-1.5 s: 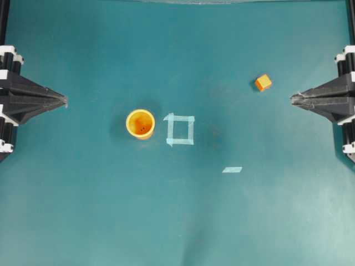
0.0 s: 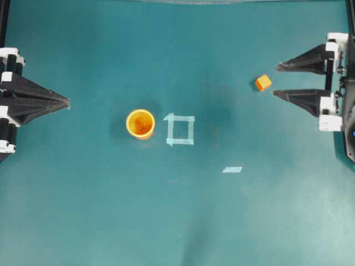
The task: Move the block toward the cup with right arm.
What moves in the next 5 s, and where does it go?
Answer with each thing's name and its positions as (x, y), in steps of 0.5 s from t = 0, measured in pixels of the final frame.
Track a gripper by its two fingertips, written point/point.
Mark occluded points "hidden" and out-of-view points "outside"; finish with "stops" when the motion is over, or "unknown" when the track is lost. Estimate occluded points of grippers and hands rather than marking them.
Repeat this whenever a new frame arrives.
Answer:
orange block: (263, 83) (263, 83) hidden hidden (263, 83) hidden hidden (255, 73) (224, 77) (188, 83) (156, 92)
right gripper: (276, 68)/(273, 93) (265, 68)/(257, 86) (257, 70)/(246, 84) (258, 72)/(247, 86) (265, 74)/(255, 88) (267, 76)/(258, 88) (266, 77)/(259, 88) (260, 69)/(252, 80) (227, 71)/(220, 83) (190, 77)/(183, 89) (157, 86)/(151, 99)

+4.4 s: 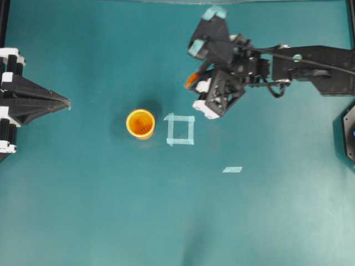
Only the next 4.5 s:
orange block: (193, 81) (161, 90) (139, 101) (133, 109) stops
right gripper: (196, 75)/(188, 88) (162, 84)/(157, 97) (139, 93)/(135, 109) (132, 98)/(129, 117) stops

